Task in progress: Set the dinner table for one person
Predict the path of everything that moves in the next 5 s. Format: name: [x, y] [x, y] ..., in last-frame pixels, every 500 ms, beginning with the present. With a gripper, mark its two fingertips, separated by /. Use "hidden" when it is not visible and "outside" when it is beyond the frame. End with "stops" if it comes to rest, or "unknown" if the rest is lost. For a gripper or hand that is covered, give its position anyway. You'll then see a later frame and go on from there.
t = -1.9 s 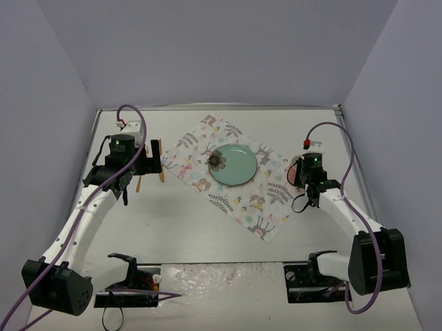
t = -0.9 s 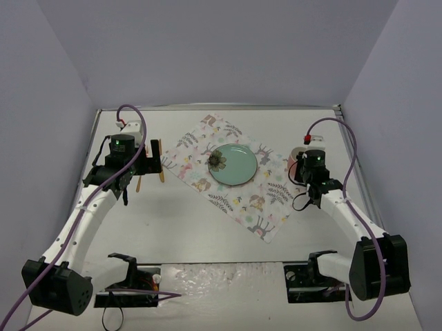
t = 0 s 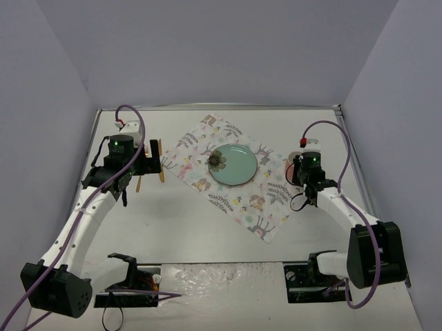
gold fork: [142, 168] [142, 168] [142, 168] [142, 168] [142, 168] [141, 168] [138, 167] [165, 136] [185, 133] [194, 142] [195, 147]
robot's left gripper: [131, 163]/[158, 161] [131, 162]/[158, 161] [131, 163]/[158, 162] [130, 171]/[153, 166] [129, 166]/[146, 164] [135, 167]/[141, 166] [138, 165]/[139, 165] [152, 130]/[153, 130] [188, 130]/[189, 130] [197, 140]/[198, 141] [198, 148]/[199, 148]
robot's right gripper: [296, 173]/[299, 173] [296, 172]/[308, 174] [296, 153]/[323, 158] [288, 146]/[315, 148] [281, 155]/[307, 155] [280, 155]/[306, 156] [280, 156]/[306, 156] [280, 158]/[306, 159] [281, 158]/[307, 160] [283, 160]/[309, 163] [283, 161]/[309, 164]

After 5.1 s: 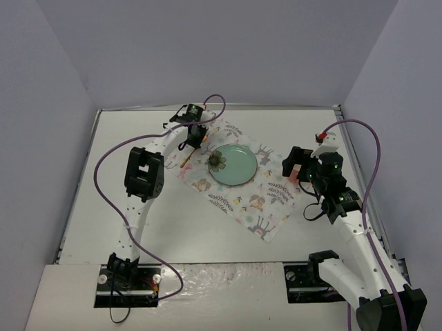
gold knife: [160, 161] [160, 161] [160, 161] [160, 161] [160, 161] [160, 161] [160, 161] [153, 161] [145, 167] stops
robot's left gripper: [198, 148]/[199, 148] [198, 148]/[199, 148] [199, 148]/[199, 148] [194, 144]/[200, 149] [160, 141]/[179, 143] [142, 172]/[162, 171] [149, 175]/[164, 174] [153, 169]/[157, 168] [145, 177]/[149, 176] [140, 177]/[146, 174] [141, 171]/[147, 169]

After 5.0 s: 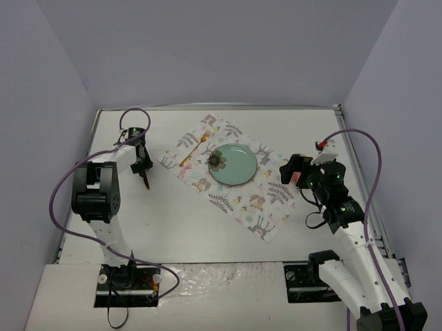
gold knife: [142, 168] [145, 167] [147, 162] [213, 167] [250, 184] [259, 188] [266, 192] [268, 194] stops
robot's left gripper: [142, 171]/[147, 169] [143, 171]/[146, 170] [144, 164]/[147, 163] [212, 161]/[214, 162] [248, 185]/[250, 186] [261, 189]/[263, 190] [264, 194]/[266, 195] [266, 195]/[268, 196] [267, 196]/[269, 197] [265, 196]/[272, 199] [243, 169]/[267, 177]
robot's right gripper: [280, 168]/[306, 169] [280, 169]/[305, 170] [281, 168]/[306, 170] [292, 154]/[319, 156] [310, 156]/[340, 159] [316, 159]/[347, 163] [317, 161]/[349, 165] [317, 162]/[349, 165] [319, 162]/[351, 166] [320, 162]/[351, 166] [315, 153]/[347, 157]

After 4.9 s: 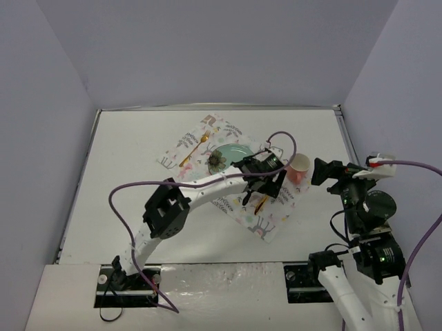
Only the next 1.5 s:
robot's left gripper: [251, 183]/[272, 191] [156, 133]/[184, 130] [80, 166]/[113, 156] [86, 176]/[117, 167]
robot's right gripper: [317, 158]/[348, 162] [313, 139]/[345, 142] [328, 142]/[363, 149] [328, 147]/[363, 154]

